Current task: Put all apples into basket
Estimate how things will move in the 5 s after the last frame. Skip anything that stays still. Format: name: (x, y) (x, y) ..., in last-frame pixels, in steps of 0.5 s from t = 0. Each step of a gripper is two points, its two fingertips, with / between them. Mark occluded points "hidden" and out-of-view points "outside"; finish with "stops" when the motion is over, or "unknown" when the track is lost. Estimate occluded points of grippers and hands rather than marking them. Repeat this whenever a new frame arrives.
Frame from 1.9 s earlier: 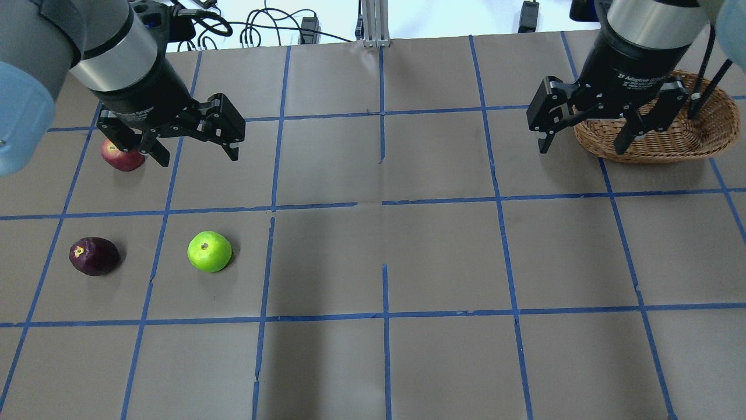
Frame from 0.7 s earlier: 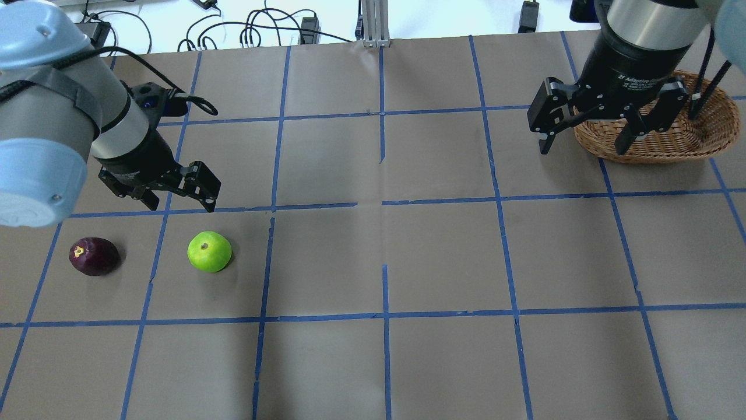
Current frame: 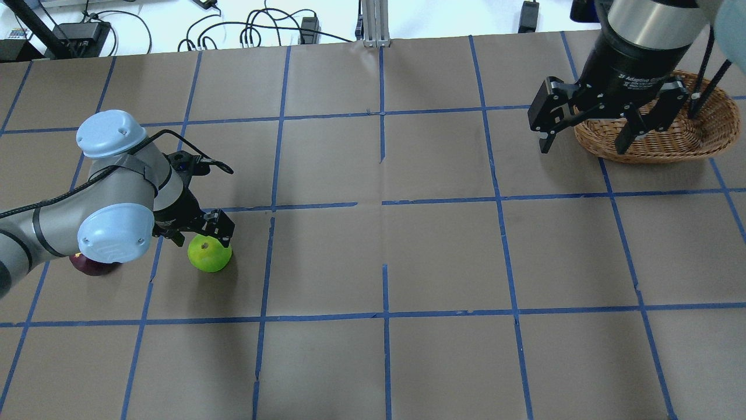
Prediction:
green apple: (210, 251) (209, 252) (220, 224) (306, 181) (362, 195) (378, 199) stops
robot's left gripper: (184, 242)/(226, 243) (191, 255)/(230, 256) (205, 231)/(242, 227) (297, 188)/(335, 177) (359, 208)/(394, 196) (341, 191)/(382, 177) (207, 164)/(259, 156) (90, 189)/(137, 193) (54, 229)/(94, 238) (78, 248)/(114, 256) (87, 259)/(118, 266)
robot's right gripper: (545, 148)/(614, 149) (543, 148)/(612, 149) (543, 149)/(611, 150) (545, 153)/(613, 154) (541, 164)/(607, 166) (535, 154)/(598, 155) (500, 150)/(555, 152) (403, 170)/(451, 173) (357, 192)/(400, 195) (357, 200)/(398, 203) (356, 199)/(394, 203)

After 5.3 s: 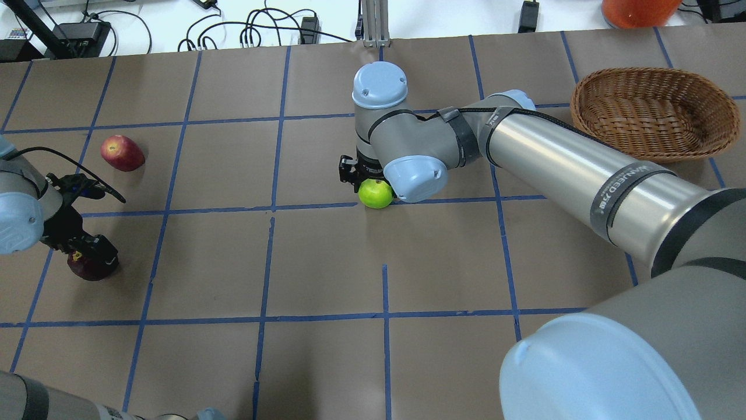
green apple: (377, 190) (456, 126) (543, 116) (632, 116) (693, 115) (690, 116) (691, 118) hidden (691, 118) stops
dark purple apple: (92, 260) (109, 202) (200, 197) (302, 201) (375, 204) stops
robot's left gripper: (85, 259)/(114, 266) (94, 205)/(126, 210) (204, 177)/(240, 170) (338, 196)/(372, 185) (356, 211)/(395, 200) (307, 173)/(349, 157) (171, 120)/(217, 115) (98, 107)/(138, 112) (101, 130)/(133, 136) (107, 158)/(137, 164) (111, 153)/(136, 158)
robot's right gripper: (361, 189)/(395, 194) (432, 124)/(469, 133) (580, 92)/(621, 97) (665, 109)/(706, 109) (676, 118)/(714, 117) (671, 103)/(718, 100) (558, 92)/(605, 90) (410, 154)/(457, 158) (362, 189)/(405, 196) (359, 200)/(401, 206) (358, 205)/(398, 211)

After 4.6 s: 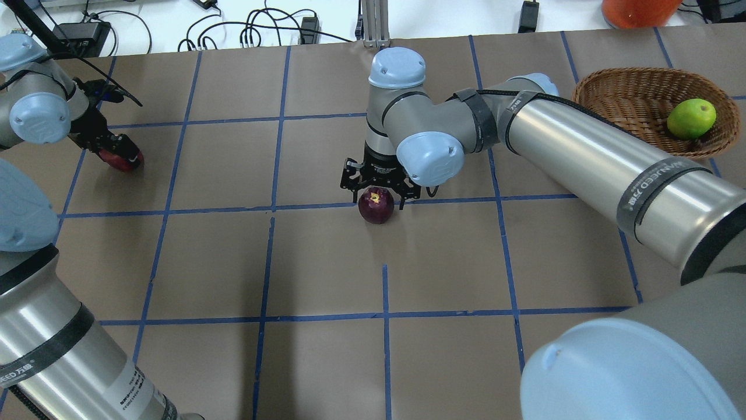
dark purple apple: (375, 204) (375, 203) (402, 179) (496, 133) (591, 106) (650, 105) (659, 115) (660, 121) stops
red apple: (120, 153) (130, 146) (178, 156) (278, 176) (354, 192) (372, 212) stops
robot's left gripper: (108, 159)/(136, 165) (113, 152)/(139, 156) (160, 165)/(190, 163) (269, 185)/(302, 176) (355, 215)/(387, 205) (351, 218)/(391, 204) (303, 198)/(350, 182) (208, 190)/(266, 180) (171, 171)/(233, 168) (163, 144)/(226, 142) (163, 129)/(226, 128)
robot's right gripper: (358, 200)/(400, 207) (358, 204)/(397, 210) (365, 187)/(398, 193) (480, 128)/(517, 133) (608, 102)/(646, 100) (643, 105)/(680, 102) (642, 117)/(676, 114) (647, 118)/(690, 116) (606, 105)/(654, 105) (456, 131)/(502, 138) (377, 176)/(420, 185)

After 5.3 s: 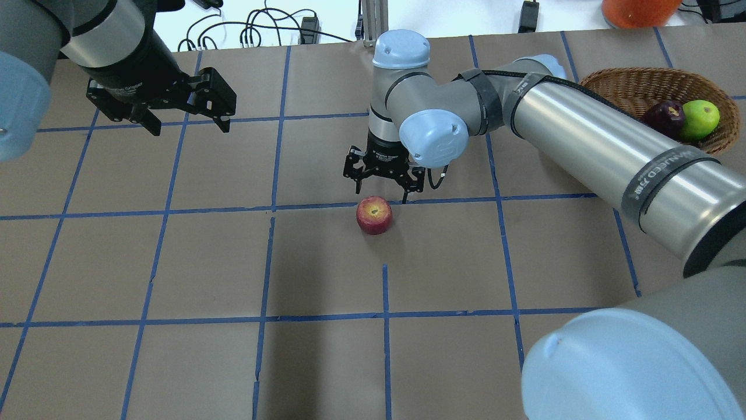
red apple: (374, 215) (374, 215) (373, 213) (448, 147) (582, 103) (626, 102) (638, 114) (620, 122) stops
robot's left gripper: (163, 130)/(225, 127) (166, 136)/(228, 132) (165, 136)/(227, 132) (165, 136)/(227, 132) (165, 137)/(227, 137) (163, 142)/(226, 141) (163, 145)/(225, 143) (162, 145)/(225, 143) (163, 146)/(226, 145) (161, 143)/(224, 141) (147, 134)/(211, 134)
robot's right gripper: (360, 194)/(402, 203) (358, 210)/(399, 220) (357, 212)/(393, 220) (418, 150)/(453, 159) (563, 103)/(602, 106) (617, 108)/(653, 106) (612, 122)/(647, 122) (608, 122)/(649, 121) (623, 106)/(674, 108) (571, 117)/(637, 125) (512, 157)/(577, 162)

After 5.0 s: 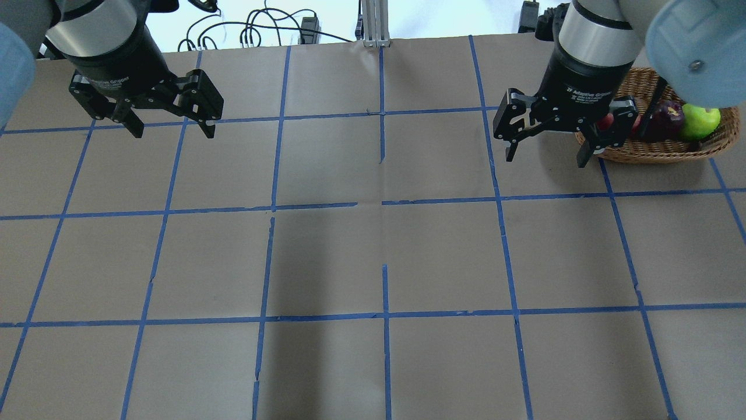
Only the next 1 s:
robot's left gripper: (147, 134)/(211, 134) (153, 114)/(217, 112) (168, 119)/(229, 116)
robot's right gripper: (512, 157)/(577, 162) (517, 158)/(583, 163) (529, 151)/(597, 158)

